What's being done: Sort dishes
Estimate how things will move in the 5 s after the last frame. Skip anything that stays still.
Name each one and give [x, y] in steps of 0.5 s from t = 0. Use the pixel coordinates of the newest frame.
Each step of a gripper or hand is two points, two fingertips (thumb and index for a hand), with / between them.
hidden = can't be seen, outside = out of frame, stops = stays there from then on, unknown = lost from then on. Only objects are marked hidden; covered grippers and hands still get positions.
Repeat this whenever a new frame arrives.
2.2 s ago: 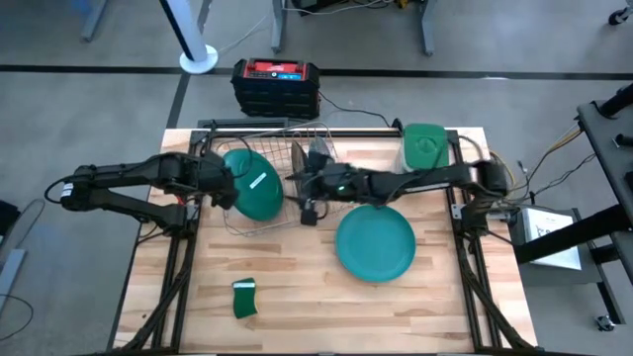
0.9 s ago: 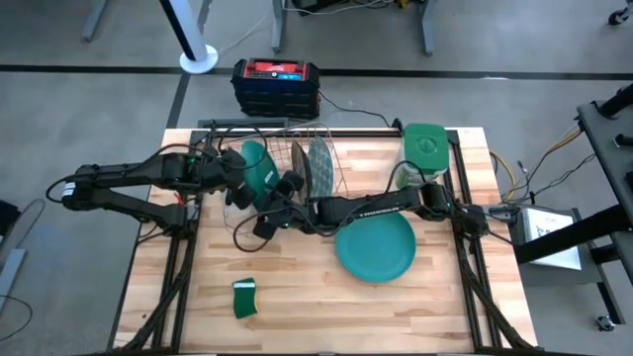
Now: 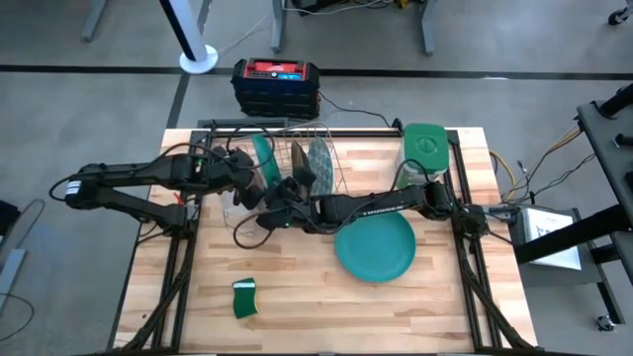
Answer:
robot's left gripper: [253, 174]/[253, 174] [249, 171]/[249, 171] [235, 162]/[235, 162] [237, 174]/[237, 174] [244, 171]/[244, 171] [248, 170]/[248, 170] [248, 172]/[248, 172] [246, 171]/[246, 171] [244, 171]/[244, 171] [248, 166]/[248, 166] [252, 170]/[252, 170]
robot's right gripper: [268, 186]/[274, 178] [271, 179]/[272, 179] [270, 175]/[270, 175] [258, 210]/[263, 202] [255, 215]/[266, 199] [267, 199]/[277, 187] [272, 189]/[277, 184] [274, 183]/[274, 183] [268, 209]/[270, 205] [263, 214]/[277, 199] [261, 202]/[276, 191]

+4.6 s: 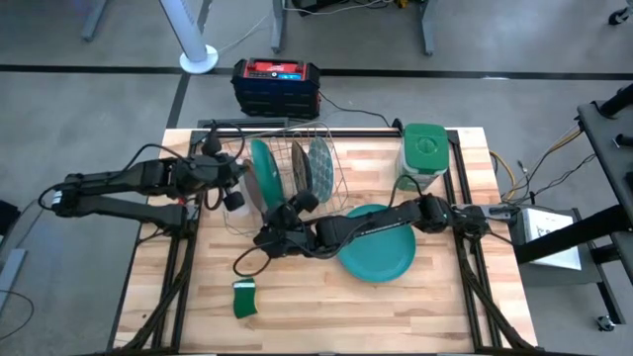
dark green plate: [268, 176] [268, 175] [269, 171] [261, 177] [252, 183] [251, 183] [251, 183] [254, 181] [259, 178] [269, 175] [265, 170]
robot's left gripper: [249, 168]/[249, 168] [252, 170]/[252, 170] [253, 169]/[253, 169] [251, 167]/[251, 167] [247, 165]/[247, 165] [243, 173]/[243, 173] [217, 184]/[217, 184] [226, 190]/[226, 190] [242, 183]/[242, 183] [252, 183]/[252, 183] [251, 181]/[251, 181]
robot's right gripper: [263, 212]/[278, 197] [265, 200]/[279, 190] [271, 191]/[280, 185] [272, 183]/[273, 182] [271, 185]/[271, 185] [256, 218]/[259, 212] [254, 212]/[262, 198] [254, 209]/[262, 195] [252, 212]/[264, 194] [264, 196]/[277, 184] [268, 183]/[276, 178]

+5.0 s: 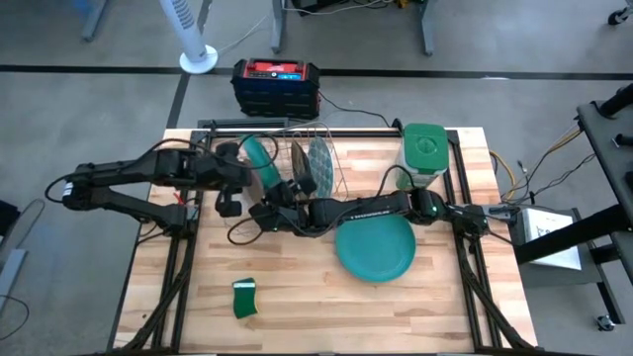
dark green plate: [265, 170] [253, 179] [240, 172] [237, 164] [240, 155] [244, 145] [253, 139] [258, 138] [264, 141] [266, 147] [270, 148]
wire dish rack: [283, 179] [278, 186] [276, 194] [275, 198] [275, 198] [275, 198] [275, 198] [275, 198] [280, 193] stops
brown plate: [302, 173] [292, 181] [290, 186] [290, 188] [290, 188] [290, 188] [290, 188] [290, 188] [296, 182] stops
blue patterned plate: [320, 170] [312, 173] [309, 175] [308, 176] [308, 176] [308, 176] [308, 176] [308, 176] [314, 173] stops
small pale plate: [254, 186] [249, 203] [250, 213] [250, 218] [250, 218] [250, 218] [250, 218] [250, 218] [254, 208] stops
black handheld controller: hidden hidden hidden hidden hidden [281, 351] [289, 343] [291, 338] [296, 337] stops
human hand: outside outside outside outside outside outside [306, 354]/[301, 347] [297, 348]/[303, 338] [302, 347]/[309, 337] [301, 347]/[308, 336] [309, 349]/[314, 332]
robot's left gripper: [251, 181]/[251, 181] [246, 175]/[246, 175] [241, 163]/[241, 163] [230, 165]/[230, 165] [223, 193]/[223, 193] [222, 215]/[222, 215] [218, 225]/[218, 225] [216, 225]/[216, 225] [217, 203]/[217, 203] [218, 194]/[218, 194] [220, 193]/[220, 193]
robot's right gripper: [268, 183]/[276, 178] [273, 179]/[274, 178] [269, 168]/[269, 168] [273, 136]/[273, 136] [265, 120]/[266, 120] [266, 111]/[266, 111] [274, 105]/[274, 105] [276, 105]/[276, 105] [282, 110]/[282, 110] [280, 112]/[280, 112] [279, 121]/[280, 115]

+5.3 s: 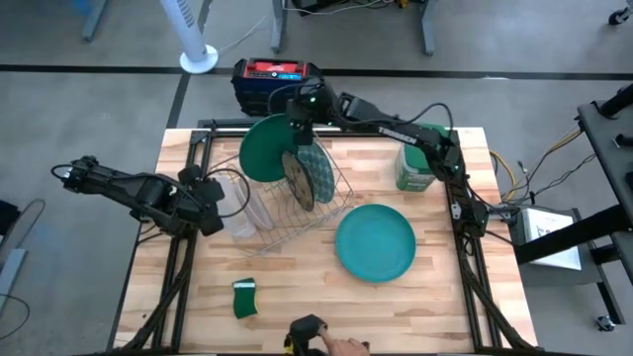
wire dish rack: [281, 192] [281, 192] [281, 192] [281, 192] [281, 192] [281, 192] [281, 192] [278, 191] [271, 186] [265, 182] [262, 180]
brown plate: [298, 181] [298, 181] [298, 181] [298, 181] [298, 181] [298, 181] [298, 181] [296, 181] [290, 180] [287, 177] [286, 175]
small pale plate: [255, 206] [255, 206] [255, 206] [255, 206] [255, 206] [255, 206] [255, 206] [253, 204] [243, 194] [238, 185] [236, 181]
black handheld controller: [306, 337] [347, 330] [362, 332] [363, 336] [365, 336] [370, 337] [377, 337] [379, 340] [376, 347] [372, 351] [371, 353]
human hand: [318, 350]/[321, 328] [348, 329]/[356, 320] outside [395, 351]/[400, 344] [400, 352]/[405, 345] outside outside outside outside outside outside
robot's left gripper: [220, 196]/[220, 196] [208, 205]/[208, 205] [208, 197]/[208, 197] [208, 190]/[208, 190] [221, 214]/[221, 214] [208, 202]/[208, 202] [232, 213]/[232, 213] [241, 239]/[241, 239] [222, 226]/[222, 226] [215, 210]/[215, 210] [209, 201]/[209, 201]
robot's right gripper: [288, 115]/[290, 102] [318, 105]/[319, 99] [327, 130]/[327, 130] [337, 133]/[337, 133] [338, 130]/[338, 130] [341, 131]/[341, 131] [356, 126]/[356, 126] [360, 130]/[360, 130] [357, 160]/[357, 160] [349, 166]/[349, 166] [352, 169]/[352, 169]

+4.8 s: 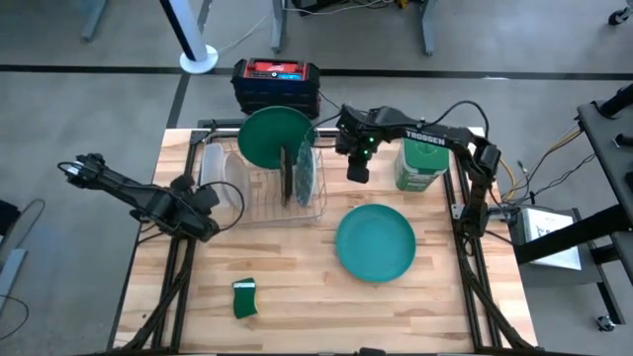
teal plate: [375, 243] [375, 243] [375, 243] [375, 243] [374, 239] [365, 213] [356, 187] [324, 176] [287, 169] [270, 175] [273, 180]
robot's left gripper: [210, 202]/[210, 202] [211, 201]/[211, 201] [215, 198]/[215, 198] [217, 197]/[217, 197] [219, 197]/[219, 197] [219, 197]/[219, 197] [219, 195]/[219, 195] [219, 194]/[219, 194] [217, 189]/[217, 189] [211, 183]/[211, 183] [210, 182]/[210, 182]
robot's right gripper: [349, 168]/[349, 168] [362, 178]/[362, 178] [376, 203]/[376, 198] [372, 211]/[373, 201] [370, 208]/[371, 205] [371, 190]/[371, 190] [374, 149]/[374, 149] [338, 125]/[338, 125] [299, 136]/[299, 136] [281, 146]/[281, 146] [282, 153]/[282, 153]

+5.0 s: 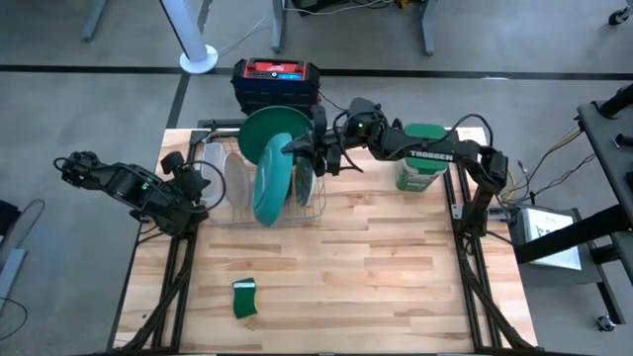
teal plate: [273, 180] [269, 180] [264, 171] [268, 168] stops
black handheld controller: hidden hidden [303, 351] [306, 347] [308, 344] [310, 343] [311, 343] [311, 342] [310, 342] [314, 342] [317, 341]
robot's right gripper: [282, 153]/[282, 153] [280, 157]/[280, 157] [274, 151]/[274, 151] [273, 148]/[273, 148] [276, 152]/[276, 152] [277, 154]/[276, 153] [277, 155]/[276, 152] [278, 154]/[276, 150] [278, 153]/[274, 146] [277, 151]/[272, 143] [275, 147]/[270, 132]

